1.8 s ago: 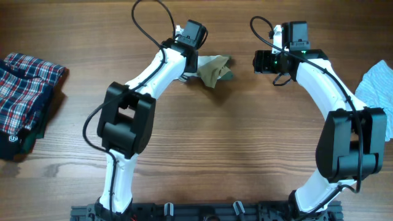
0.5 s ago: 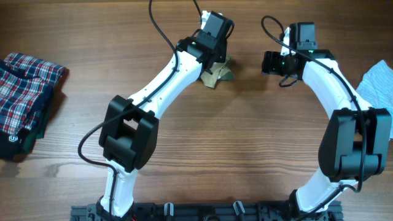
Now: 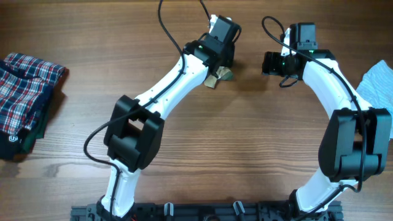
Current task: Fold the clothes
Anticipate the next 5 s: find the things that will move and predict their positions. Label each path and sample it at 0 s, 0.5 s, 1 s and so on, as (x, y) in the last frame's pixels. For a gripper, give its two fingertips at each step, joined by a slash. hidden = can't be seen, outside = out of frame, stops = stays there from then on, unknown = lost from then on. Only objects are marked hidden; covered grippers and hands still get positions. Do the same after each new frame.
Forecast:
robot's left gripper: (219, 50)/(222, 51) (226, 60)/(236, 62) (194, 46)/(201, 46) (200, 67)/(210, 67) (215, 62)/(228, 62) (211, 62)/(227, 62) (197, 83)/(212, 82) (195, 47)/(217, 45) (181, 64)/(208, 63) (198, 73)/(210, 70) (203, 67)/(204, 67)
robot's right gripper: (264, 65)/(287, 68) (264, 65)/(287, 68) (264, 66)/(287, 69) (264, 66)/(287, 69) (264, 67)/(287, 70) (264, 67)/(287, 70) (263, 67)/(288, 70) (263, 69)/(288, 72) (263, 71)/(288, 74) (263, 71)/(288, 75) (254, 70)/(276, 71)

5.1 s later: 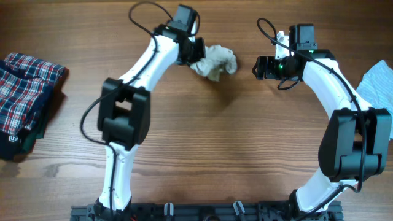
white and olive small garment: (214, 61) (141, 41) (65, 56) (17, 73) (14, 85) (14, 86) stops
robot's left gripper: (200, 58)/(200, 58) (128, 38)/(129, 38) (33, 47)/(34, 47) outside outside (2, 106)/(2, 106) outside (173, 36)/(200, 29) (218, 55)/(247, 56) stops
robot's right gripper: (254, 70)/(276, 71) (254, 71)/(276, 72) (254, 71)/(276, 72) (254, 72)/(276, 73) (254, 72)/(276, 73) (254, 73)/(276, 74) (254, 73)/(279, 74) (257, 73)/(284, 74) (258, 73)/(284, 74) (258, 71)/(285, 72) (309, 124)/(360, 108)

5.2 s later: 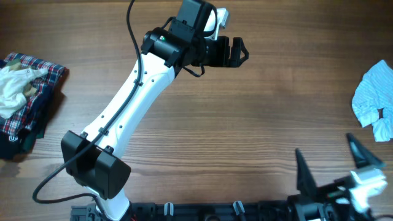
robot's left gripper: (218, 55)/(247, 56) (218, 55)/(247, 56) (218, 55)/(247, 56) (184, 62)/(216, 63) (137, 83)/(175, 85) (138, 111)/(167, 112) (126, 119)/(153, 119) (100, 121)/(127, 114) (96, 122)/(123, 113) (91, 123)/(118, 113) (91, 123)/(118, 113)
robot's right gripper: (297, 146)/(343, 131) (261, 119)/(293, 109) stops

